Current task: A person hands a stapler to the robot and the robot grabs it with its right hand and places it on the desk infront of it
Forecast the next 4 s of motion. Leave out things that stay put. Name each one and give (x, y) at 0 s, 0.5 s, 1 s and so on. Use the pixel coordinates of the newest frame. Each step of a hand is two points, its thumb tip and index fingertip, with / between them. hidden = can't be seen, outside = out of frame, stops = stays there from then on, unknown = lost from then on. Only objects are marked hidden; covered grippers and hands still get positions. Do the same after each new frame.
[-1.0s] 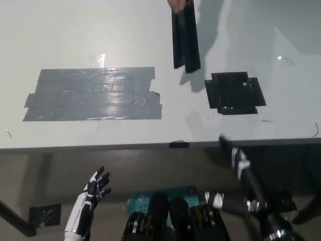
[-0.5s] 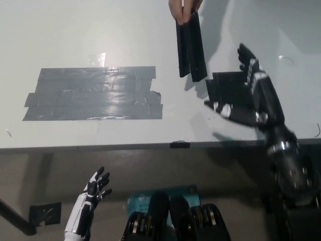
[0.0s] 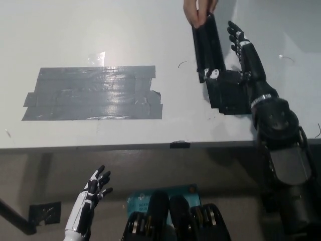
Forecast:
black stapler: (209, 48) (214, 52) (221, 59) (220, 67) (196, 88) (186, 101) (182, 111) stops
left robot hand: (94, 180)/(103, 166) (95, 178)/(103, 164) (95, 177)/(106, 163) (96, 174)/(110, 162) (96, 173)/(111, 162) (96, 171)/(113, 160) (97, 169)/(115, 160) (97, 167)/(116, 159) (98, 165)/(106, 151)
right robot hand: (198, 71)/(230, 21) (183, 61)/(219, 15) (205, 58)/(224, 38) (205, 61)/(224, 40) (182, 88)/(191, 62) (173, 104)/(176, 75) (175, 118)/(176, 75) (183, 101)/(181, 49) (193, 67)/(221, 0)
human hand: (211, 13)/(197, 28) (214, 18)/(199, 33) (219, 26)/(206, 39) outside outside outside outside outside outside

